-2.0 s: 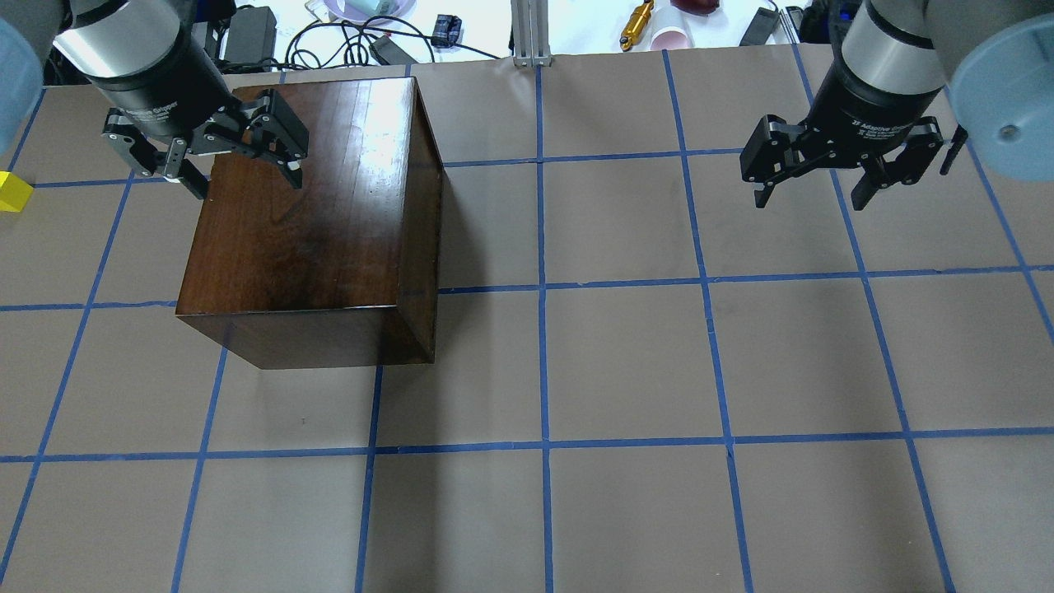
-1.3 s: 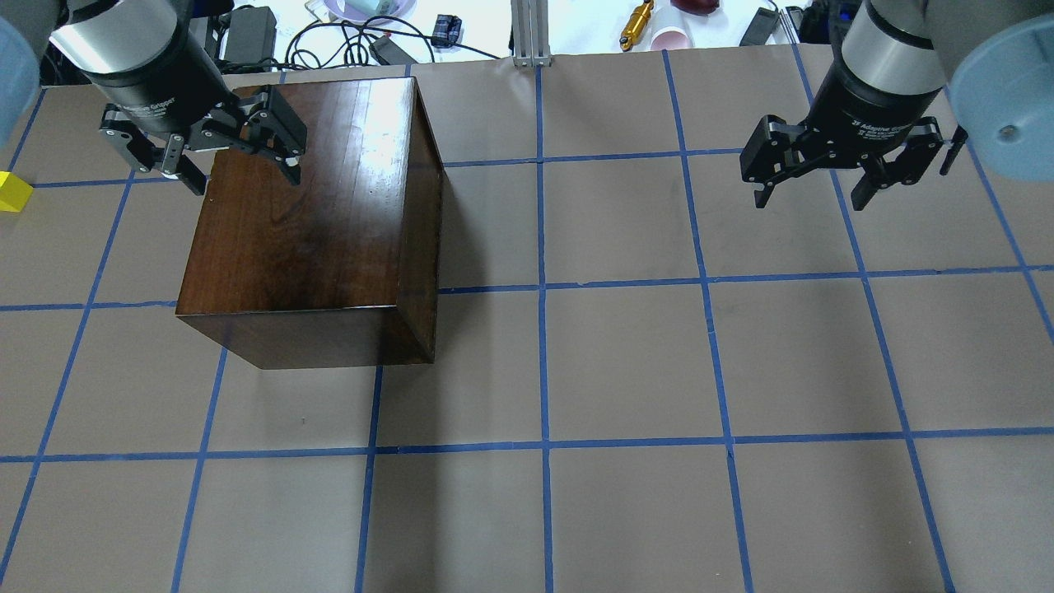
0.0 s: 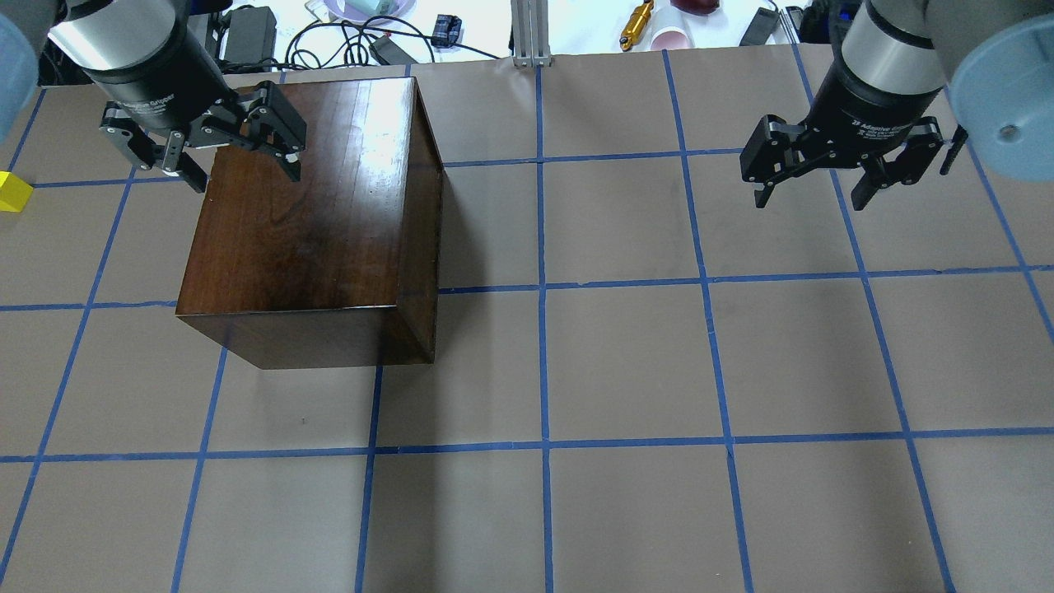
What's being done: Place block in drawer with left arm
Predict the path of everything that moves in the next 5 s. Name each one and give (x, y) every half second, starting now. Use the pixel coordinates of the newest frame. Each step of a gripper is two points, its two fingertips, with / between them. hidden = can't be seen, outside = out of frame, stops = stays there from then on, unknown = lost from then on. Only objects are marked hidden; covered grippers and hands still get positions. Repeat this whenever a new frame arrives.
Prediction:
robot's left gripper: (211, 185)/(298, 173) (198, 167)/(286, 154) (160, 148)/(240, 139) (117, 137)/(187, 131) (106, 150)/(166, 141) (122, 173)/(170, 161) (146, 197)/(185, 180) (169, 214)/(204, 199) (181, 223)/(214, 209) (191, 231)/(223, 217) (198, 232)/(225, 219)

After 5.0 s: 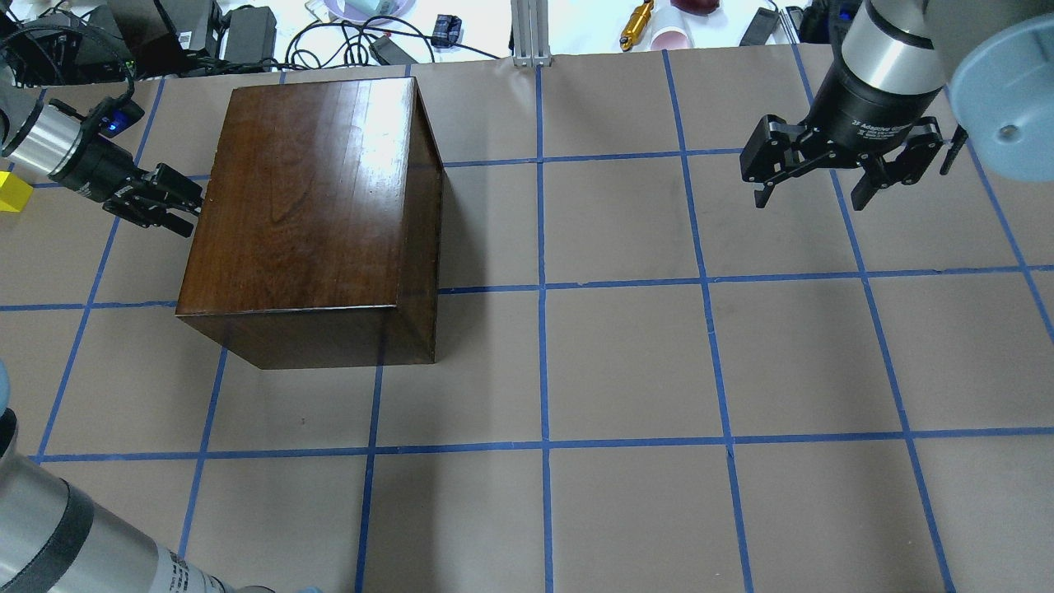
wooden drawer: (296, 217) (290, 217) (276, 217) (264, 218) (253, 219) (246, 219) (239, 220) (232, 221) (226, 222) (223, 222) (216, 222)
robot's left gripper: (198, 231)/(225, 220) (192, 227)/(219, 217) (171, 233)/(199, 223) (160, 236)/(189, 227) (141, 240)/(172, 231) (132, 242)/(164, 234) (122, 246)/(154, 238) (111, 249)/(145, 242) (103, 250)/(139, 244) (94, 250)/(131, 245) (85, 253)/(123, 249)

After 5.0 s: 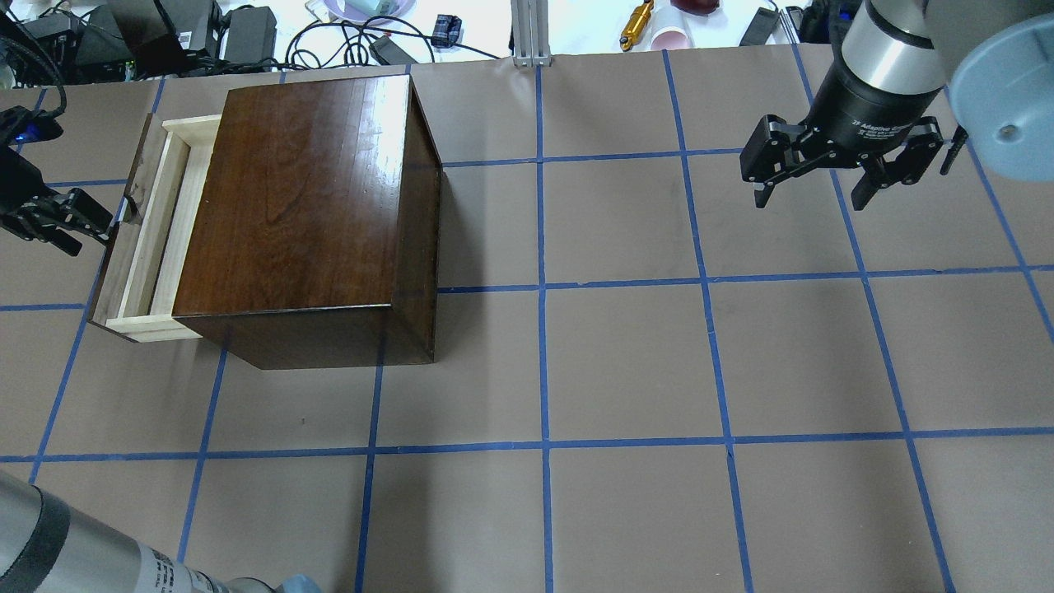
robot's left gripper: (85, 253)/(123, 249) (77, 254)/(117, 250) (68, 254)/(109, 251) (59, 251)/(103, 249) (25, 220)/(80, 218) outside/(52, 188) outside/(15, 179) outside outside outside outside/(14, 186)

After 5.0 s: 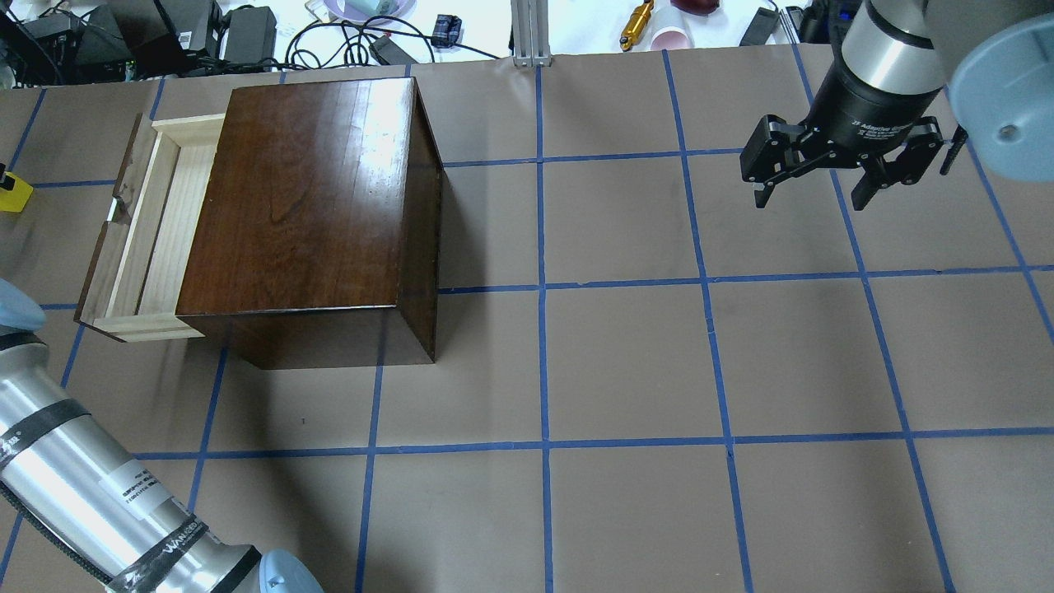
yellow block: (11, 193) (11, 193) (11, 192) (10, 189) hidden hidden hidden (26, 125) (102, 139) (150, 177) (170, 201)
robot's left gripper: outside/(15, 186) outside/(23, 190) outside/(20, 192) outside/(11, 188) outside outside outside outside/(39, 117) (83, 140)/(121, 135) (133, 178)/(168, 173) (157, 203)/(191, 199)

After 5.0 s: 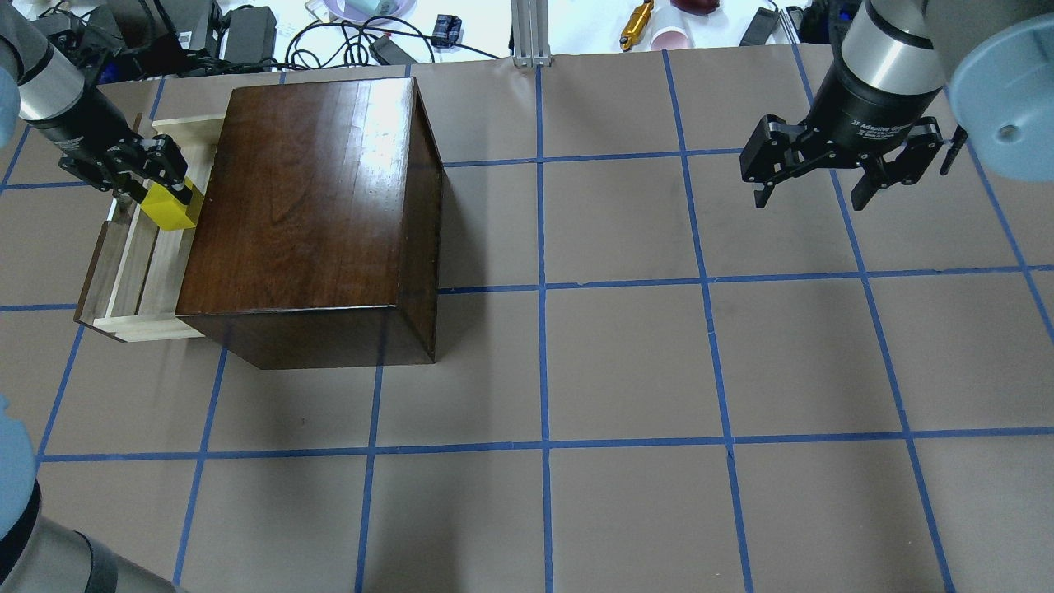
robot's left gripper: (158, 203)/(192, 199) (160, 208)/(196, 203) (137, 201)/(196, 194) (105, 189)/(170, 181) (45, 181)/(123, 167) (19, 169)/(108, 160) (73, 163)/(164, 150) (168, 155)/(258, 141) (219, 160)/(307, 153) (227, 146)/(314, 140) (222, 143)/(310, 137)

